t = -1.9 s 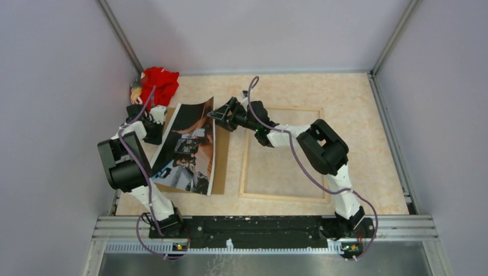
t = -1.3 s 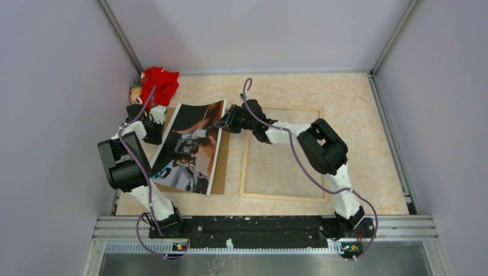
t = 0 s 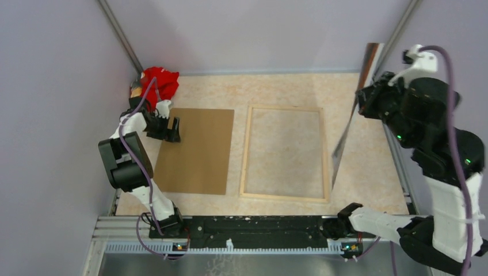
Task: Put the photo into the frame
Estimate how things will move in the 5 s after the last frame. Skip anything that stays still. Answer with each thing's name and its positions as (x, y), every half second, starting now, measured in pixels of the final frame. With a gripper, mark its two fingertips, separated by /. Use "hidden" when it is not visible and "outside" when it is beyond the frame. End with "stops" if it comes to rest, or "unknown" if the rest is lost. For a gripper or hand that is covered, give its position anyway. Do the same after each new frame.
photo print with white back: (353, 122) (321, 158) (307, 164) (296, 158) (289, 156) (286, 155) stops
robot's left gripper: (164, 137)/(180, 140) (163, 136)/(180, 140) (164, 138)/(180, 141) (164, 139)/(180, 143) (164, 140)/(180, 143) (164, 140)/(180, 143) (164, 140)/(180, 143) (164, 140)/(180, 143) (164, 140)/(180, 144) (159, 141)/(175, 144) (144, 144)/(157, 145)
robot's right gripper: (356, 90)/(356, 90) (289, 137)/(289, 137) (279, 131)/(279, 131) (274, 125)/(274, 125) (273, 121)/(273, 121) (269, 119)/(269, 119) (270, 120)/(270, 120) (268, 125)/(271, 125) (257, 123)/(278, 127) (241, 127)/(262, 129) (217, 141)/(237, 144)

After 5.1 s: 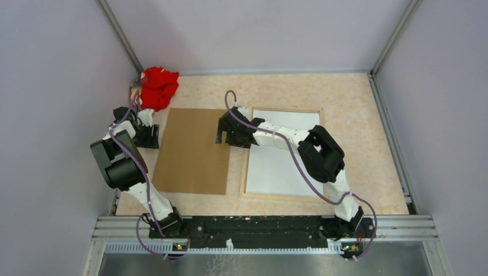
brown backing board: (194, 150) (195, 150) (194, 146) (192, 141) (191, 136) (199, 142) (211, 116) (214, 109) (217, 103) (214, 94) (223, 87)
robot's left gripper: (145, 146)/(158, 147) (151, 142)/(163, 143) (154, 138)/(165, 142) (151, 133)/(162, 138) (166, 135)/(176, 140) (163, 134)/(177, 140) (188, 109)/(197, 128) (196, 122)/(201, 145) (199, 111)/(203, 131) (196, 106)/(196, 106) (201, 96)/(201, 96)
robot's right gripper: (218, 142)/(238, 145) (212, 143)/(231, 148) (214, 143)/(231, 149) (206, 137)/(219, 142) (195, 124)/(201, 128) (211, 137)/(212, 137) (228, 109)/(228, 109) (233, 93)/(233, 93) (233, 100)/(233, 100) (227, 87)/(232, 93) (263, 103)/(277, 81)

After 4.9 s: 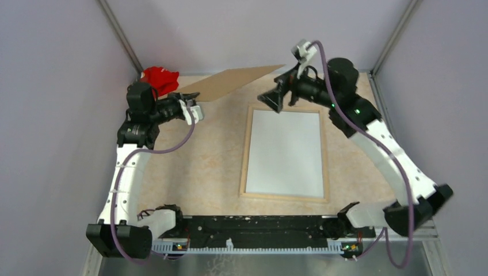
brown backing board: (223, 84) (221, 110) (219, 115) (211, 96) (235, 75) (265, 80) (280, 123) (284, 143) (286, 143) (289, 138) (294, 139)
robot's left gripper: (200, 94)/(200, 94) (206, 115)/(206, 115) (205, 118)/(205, 118) (200, 92)/(205, 113) (184, 66)/(199, 92) (168, 58)/(188, 80) (189, 96)/(203, 112) (208, 115)/(217, 130) (229, 131)/(236, 147) (235, 138)/(241, 155) (234, 140)/(240, 157)
robot's right gripper: (258, 96)/(273, 80) (249, 133)/(252, 107) (246, 119)/(247, 111) (243, 103)/(243, 103) (242, 79)/(242, 79) (264, 51)/(264, 51) (298, 92)/(298, 92) (312, 115)/(312, 115) (320, 127)/(320, 127) (323, 125)/(323, 125) (331, 128)/(331, 128)

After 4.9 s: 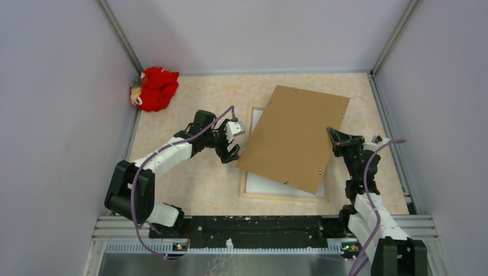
brown backing board: (294, 138) (294, 141) (294, 145) (295, 147) (293, 147) (290, 148) (287, 149) (287, 149) (287, 148) (285, 148) (284, 149)
robot's right gripper: (330, 128)/(330, 128) (329, 136)/(329, 136) (324, 127)/(324, 127) (323, 125)/(323, 125) (322, 126)/(322, 126) (318, 129)/(318, 129) (314, 130)/(314, 130) (314, 130)/(314, 130) (315, 126)/(315, 126) (312, 129)/(312, 129) (311, 131)/(312, 133)

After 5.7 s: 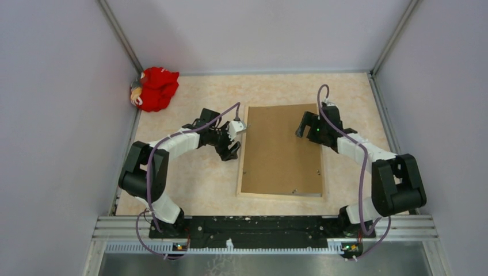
robot's left gripper: (232, 144)/(237, 157) (232, 145)/(237, 158) (232, 146)/(238, 159) (235, 150)/(240, 158) (236, 151)/(240, 158) (236, 150)/(240, 157) (236, 150)/(240, 157) (236, 150)/(240, 157) (236, 149)/(240, 156) (236, 137)/(241, 145) (239, 133)/(243, 135)
robot's right gripper: (297, 132)/(316, 139) (298, 135)/(320, 138) (289, 125)/(310, 128) (259, 160)/(262, 160) (244, 172)/(248, 172) (241, 172)/(245, 172) (241, 173)/(245, 173) (241, 174)/(245, 174) (239, 173)/(243, 173) (248, 151)/(255, 152) (258, 131)/(266, 133)

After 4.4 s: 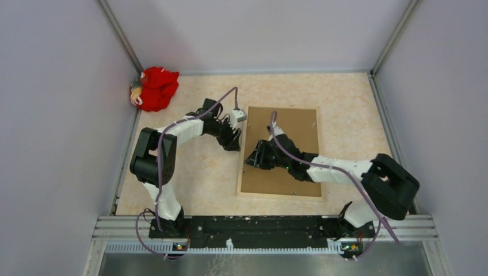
brown backing board: (281, 152) (281, 152) (281, 152) (281, 152) (281, 152) (281, 152) (281, 152) (281, 152) (280, 150) (274, 146) (266, 142)
light wooden picture frame: (281, 152) (281, 152) (281, 152) (281, 152) (281, 152) (281, 152) (281, 152) (281, 152) (280, 150) (274, 146) (266, 142)
robot's left gripper: (235, 142)/(240, 150) (239, 133)/(243, 136) (240, 133)/(243, 135) (240, 134)/(243, 135) (240, 134)/(242, 135) (240, 134)/(242, 135) (239, 133)/(242, 135) (231, 137)/(235, 140) (231, 149)/(235, 156) (238, 160)/(241, 168) (242, 173)/(243, 187)
robot's right gripper: (245, 161)/(251, 161) (259, 130)/(267, 133) (248, 127)/(255, 130) (245, 124)/(251, 126) (244, 124)/(249, 126) (243, 123)/(248, 125) (242, 122)/(247, 125) (280, 98)/(295, 107) (311, 129)/(327, 140) (274, 100)/(289, 108) (242, 105)/(258, 110)

